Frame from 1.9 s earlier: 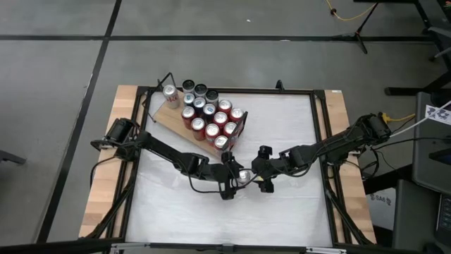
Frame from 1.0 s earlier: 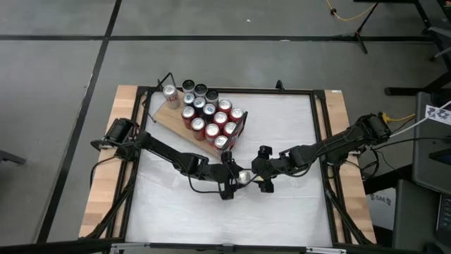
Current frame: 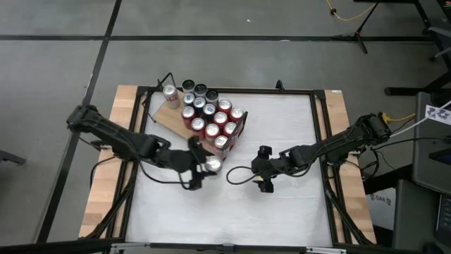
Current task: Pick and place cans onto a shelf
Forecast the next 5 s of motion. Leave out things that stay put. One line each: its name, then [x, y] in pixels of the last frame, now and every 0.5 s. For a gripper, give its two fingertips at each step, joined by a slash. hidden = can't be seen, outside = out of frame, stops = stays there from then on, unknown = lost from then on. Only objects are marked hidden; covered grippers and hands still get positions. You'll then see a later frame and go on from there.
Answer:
silver soda can: [214, 167] [188, 147] [169, 131] [166, 122] [167, 116] [167, 113] stops
robot's left gripper: [216, 157]/[218, 172] [183, 133]/[188, 147] [165, 121]/[172, 131] [161, 112]/[169, 121] [163, 106]/[171, 115] [164, 102]/[170, 111] [164, 100]/[170, 109] [164, 100]/[170, 111] [163, 99]/[170, 110] [157, 90]/[166, 100] [160, 120]/[167, 124]

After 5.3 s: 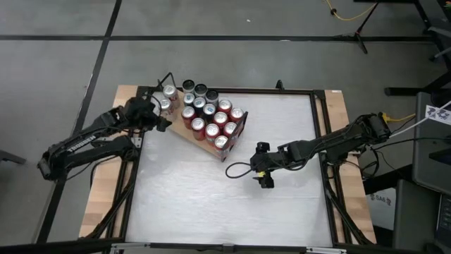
robot's left gripper: [165, 122]/[172, 123] [169, 123]/[173, 122] [167, 117]/[169, 116] [165, 115]/[166, 115] [169, 112]/[169, 112] [163, 105]/[163, 105] [174, 121]/[174, 121] [171, 129]/[171, 129] [178, 132]/[178, 132] stops
robot's right gripper: [253, 177]/[252, 159] [253, 177]/[252, 159] [253, 177]/[252, 159] [253, 177]/[252, 159] [256, 174]/[256, 155] [278, 149]/[280, 127] [300, 140]/[301, 122] [304, 138]/[304, 128] [293, 141]/[293, 137] [286, 145]/[286, 143] [284, 145]/[284, 145]

